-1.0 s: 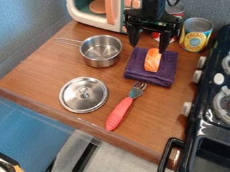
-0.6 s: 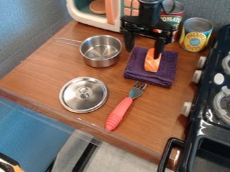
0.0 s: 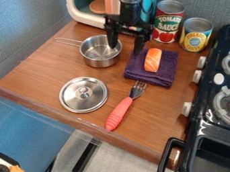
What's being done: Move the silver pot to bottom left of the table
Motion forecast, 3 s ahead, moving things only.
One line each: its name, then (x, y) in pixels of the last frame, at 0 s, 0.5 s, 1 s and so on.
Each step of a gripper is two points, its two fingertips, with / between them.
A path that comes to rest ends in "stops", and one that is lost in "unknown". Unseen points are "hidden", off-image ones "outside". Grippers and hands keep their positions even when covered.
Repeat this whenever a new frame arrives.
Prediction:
silver pot with wire handle: (100, 51) (100, 51) (98, 50) (91, 47) (67, 51) (49, 60) (49, 62)
black robot gripper: (112, 48)/(136, 55) (108, 56)/(129, 63) (111, 57)/(120, 61) (106, 54)/(111, 56) (81, 59)/(86, 61) (64, 68)/(68, 70) (64, 73)/(69, 75)

